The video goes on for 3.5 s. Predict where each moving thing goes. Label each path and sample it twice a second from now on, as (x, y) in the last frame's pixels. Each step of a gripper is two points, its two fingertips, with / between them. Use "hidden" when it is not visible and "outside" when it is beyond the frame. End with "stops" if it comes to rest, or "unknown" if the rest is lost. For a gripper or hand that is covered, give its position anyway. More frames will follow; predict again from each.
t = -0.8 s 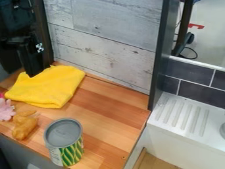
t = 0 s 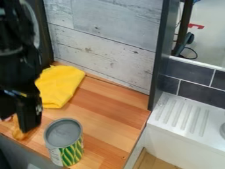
green and yellow can: (64, 142) (64, 142) (64, 142) (66, 141) (87, 117) (99, 98) (102, 92) (102, 91)
black robot gripper: (5, 118)/(28, 131) (4, 144)/(26, 150) (4, 168)/(25, 168) (33, 157)/(51, 168) (62, 125)/(80, 138) (78, 102)/(95, 111) (67, 90)/(85, 98) (15, 89)/(33, 100)

